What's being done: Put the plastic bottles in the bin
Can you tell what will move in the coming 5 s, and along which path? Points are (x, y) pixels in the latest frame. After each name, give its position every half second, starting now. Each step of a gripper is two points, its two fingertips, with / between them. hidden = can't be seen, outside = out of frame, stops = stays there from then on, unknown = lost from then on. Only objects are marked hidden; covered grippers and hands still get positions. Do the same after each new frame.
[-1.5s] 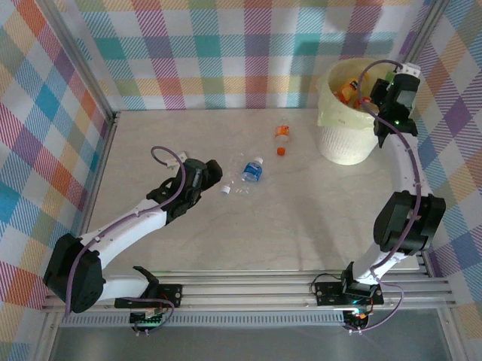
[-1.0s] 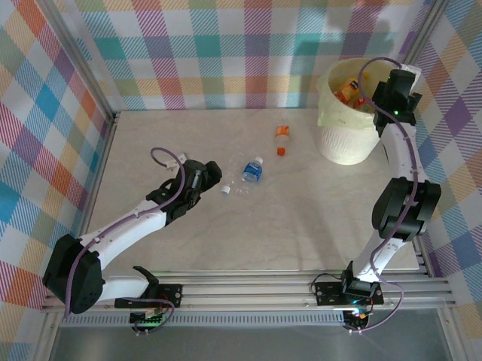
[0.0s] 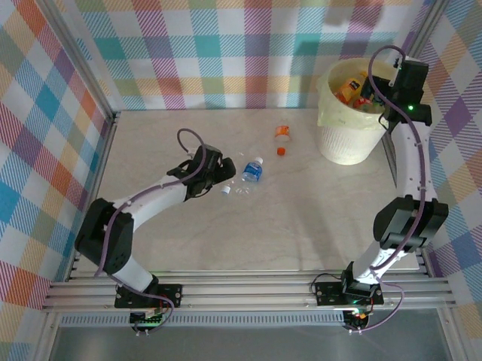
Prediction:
clear bottle with white cap: (234, 171) (231, 172) (228, 173) (228, 172) (240, 165) (251, 158) (260, 155) (263, 156) (274, 152) (321, 124) (368, 95)
robot's left gripper: (203, 176)/(227, 167) (215, 175)/(237, 170) (221, 174)/(238, 173) (219, 177)/(232, 176) (225, 172)/(237, 171) (248, 152)/(257, 153) (272, 158)/(277, 162) (275, 158)/(280, 163) (271, 156)/(281, 163) (241, 151)/(261, 157) (221, 156)/(244, 158)
robot's right gripper: (371, 84)/(402, 92) (341, 96)/(366, 104) (321, 109)/(342, 117) (311, 111)/(328, 118) (301, 118)/(317, 122) (291, 124)/(304, 125) (270, 130)/(281, 128) (262, 142)/(268, 139) (265, 139)/(273, 135) (320, 103)/(335, 104) (387, 67)/(403, 74)

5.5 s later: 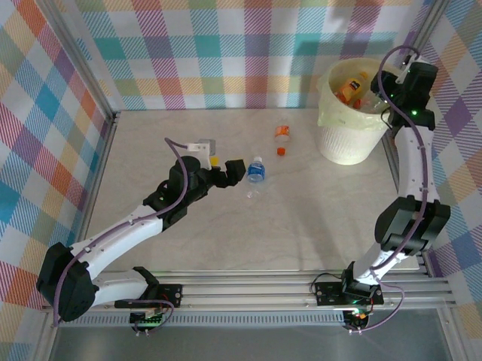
clear bottle with white cap: (380, 95) (372, 99) (368, 99) (361, 99) (350, 96) (337, 94) (326, 90) stops
orange-label bottle with red cap: (282, 137) (282, 137) (282, 137) (282, 137) (282, 137) (282, 137) (282, 137) (282, 137) (281, 137) (281, 140) (285, 123)
white bin with yellow liner: (359, 111) (359, 111) (362, 113) (361, 113) (351, 112) (344, 111) stops
orange juice bottle with yellow cap: (350, 88) (351, 89) (353, 92) (351, 92) (341, 91) stops
robot's left gripper: (219, 159)/(242, 161) (216, 162)/(240, 162) (215, 165)/(239, 164) (215, 166)/(239, 166) (214, 166)/(239, 166) (215, 168)/(239, 167) (212, 168)/(237, 165) (205, 172)/(230, 165) (201, 173)/(226, 165) (198, 174)/(224, 166) (210, 178)/(235, 173)
robot's right gripper: (381, 77)/(396, 83) (365, 86)/(389, 94) (363, 87)/(389, 97) (351, 84)/(374, 94) (338, 77)/(356, 86) (320, 78)/(338, 82) (290, 99)/(314, 97) (262, 132)/(286, 128) (268, 138)/(290, 136) (273, 143)/(286, 141) (270, 136)/(282, 133)

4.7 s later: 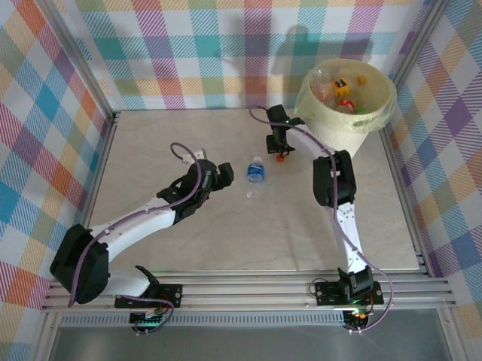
blue-label water bottle: (255, 178) (255, 178) (255, 178) (255, 178) (255, 178) (256, 178) hidden (256, 178) (259, 165) (264, 149) (279, 141)
orange-label bottle with red cap: (281, 143) (288, 110) (352, 78) (366, 93) (364, 106) (363, 108) (363, 108) (363, 108) hidden hidden hidden
robot's left gripper: (200, 175)/(226, 168) (217, 178)/(242, 174) (226, 181)/(250, 177) (227, 180)/(251, 177) (231, 180)/(256, 179) (235, 184)/(260, 185) (245, 185)/(268, 187) (249, 189)/(264, 190) (246, 184)/(261, 185) (262, 165)/(275, 167) (281, 161)/(289, 165)
robot's right gripper: (273, 148)/(285, 146) (274, 119)/(287, 115) (342, 90)/(356, 92) (351, 77)/(373, 90) (353, 82)/(379, 95) (336, 99)/(360, 108) (325, 119)/(348, 126) (323, 122)/(345, 129) (307, 127)/(327, 129) (291, 130)/(307, 130) (285, 128)/(297, 129)

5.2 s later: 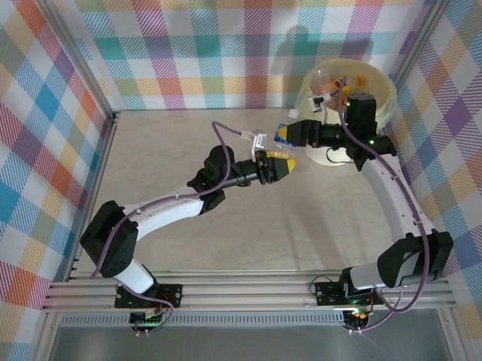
blue-label water bottle: (285, 138) (285, 138) (283, 136) (328, 100) (355, 90) (362, 88) (358, 87) (353, 87) (348, 87) (346, 89) (348, 93)
robot's left gripper: (287, 157)/(294, 161) (288, 155)/(295, 159) (287, 153)/(296, 156) (260, 157)/(278, 160) (224, 160)/(248, 159) (221, 163)/(245, 161) (219, 164)/(244, 161) (220, 167)/(245, 164) (220, 169)/(245, 166) stops
robot's right gripper: (279, 133)/(288, 133) (277, 137)/(282, 137) (278, 134)/(283, 135) (313, 97)/(323, 98) (352, 78)/(365, 82) (356, 68)/(372, 75) (359, 74)/(384, 85) (357, 64)/(382, 76) (342, 72)/(363, 81) (344, 62)/(368, 70) (322, 79)/(351, 79)

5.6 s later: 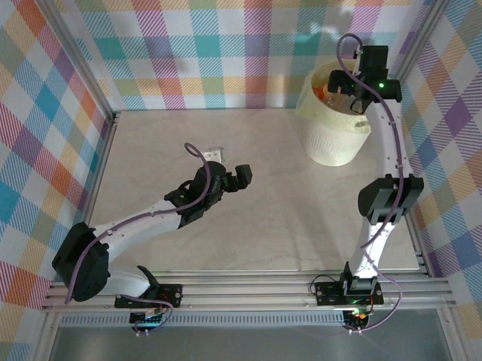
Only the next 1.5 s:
robot's left gripper: (219, 170)/(245, 167) (137, 176)/(166, 164) (125, 207)/(151, 197) (146, 185)/(171, 180)
robot's right gripper: (337, 81)/(367, 84) (346, 137)/(377, 144) (330, 185)/(355, 191) (318, 175)/(342, 176)

